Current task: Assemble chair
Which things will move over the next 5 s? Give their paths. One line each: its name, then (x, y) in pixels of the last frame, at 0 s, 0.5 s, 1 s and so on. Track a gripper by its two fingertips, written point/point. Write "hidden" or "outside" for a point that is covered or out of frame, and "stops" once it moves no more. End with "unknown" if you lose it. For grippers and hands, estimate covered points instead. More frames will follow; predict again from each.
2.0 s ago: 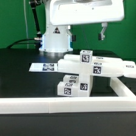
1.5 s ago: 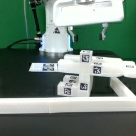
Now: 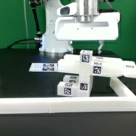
gripper: (76, 54)/(96, 54) (76, 54)/(96, 54) (75, 58)/(95, 58) (75, 58)/(94, 59) (76, 60)/(94, 61) (77, 61)/(95, 62) (77, 61)/(95, 63) (76, 62)/(94, 63) (78, 61)/(95, 64) (78, 62)/(95, 65) (80, 64)/(97, 67)

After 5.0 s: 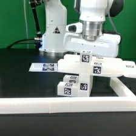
gripper: (80, 64)/(97, 67) (81, 65)/(97, 68) (81, 67)/(97, 70) (85, 68)/(91, 69) (88, 69)/(88, 69) (88, 69)/(88, 69) (82, 67)/(96, 70) (81, 67)/(98, 70) (79, 71)/(96, 74) stops

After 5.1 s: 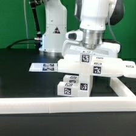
gripper: (79, 71)/(96, 75) (79, 71)/(96, 75) (78, 72)/(95, 75) (78, 72)/(95, 75) (80, 72)/(92, 75) (83, 73)/(90, 74) (83, 73)/(90, 74) (85, 66)/(93, 67) (86, 62)/(94, 63) (84, 50)/(92, 51) (84, 50)/(92, 50)

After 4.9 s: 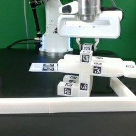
white tagged chair nut: (88, 49) (86, 44) (88, 45) (90, 46) (89, 47) (90, 49) (89, 49) (89, 49) (89, 49) (88, 49) (88, 49)
gripper: (84, 50)/(92, 51) (82, 46)/(91, 46) (84, 47)/(92, 47) (85, 48)/(94, 48) (85, 49)/(94, 50) (85, 51)/(94, 51) (85, 51)/(94, 51) (85, 51)/(94, 51) (85, 51)/(94, 51) (85, 51)/(94, 52) (87, 51)/(94, 52)

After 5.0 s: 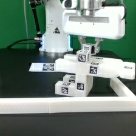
white tagged chair nut: (88, 49) (89, 49) (90, 49) (90, 49) (90, 49) (90, 49) (90, 49) (91, 49) (90, 49) (89, 49) (89, 50)
gripper: (87, 51)/(94, 52) (89, 51)/(94, 52) (90, 51)/(94, 52) (86, 50)/(102, 53) (83, 51)/(103, 52) (81, 52)/(103, 52) (82, 52)/(99, 52) (86, 52)/(95, 52) (86, 52)/(95, 52) stops

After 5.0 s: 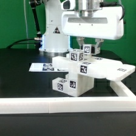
gripper: (85, 52)/(94, 53) (81, 52)/(101, 53) (79, 52)/(101, 52) (80, 52)/(100, 50) (81, 52)/(95, 50) (84, 51)/(92, 51) (83, 51)/(92, 51) (84, 51)/(93, 52) (85, 51)/(93, 52) (83, 51)/(97, 53) (80, 51)/(102, 51)

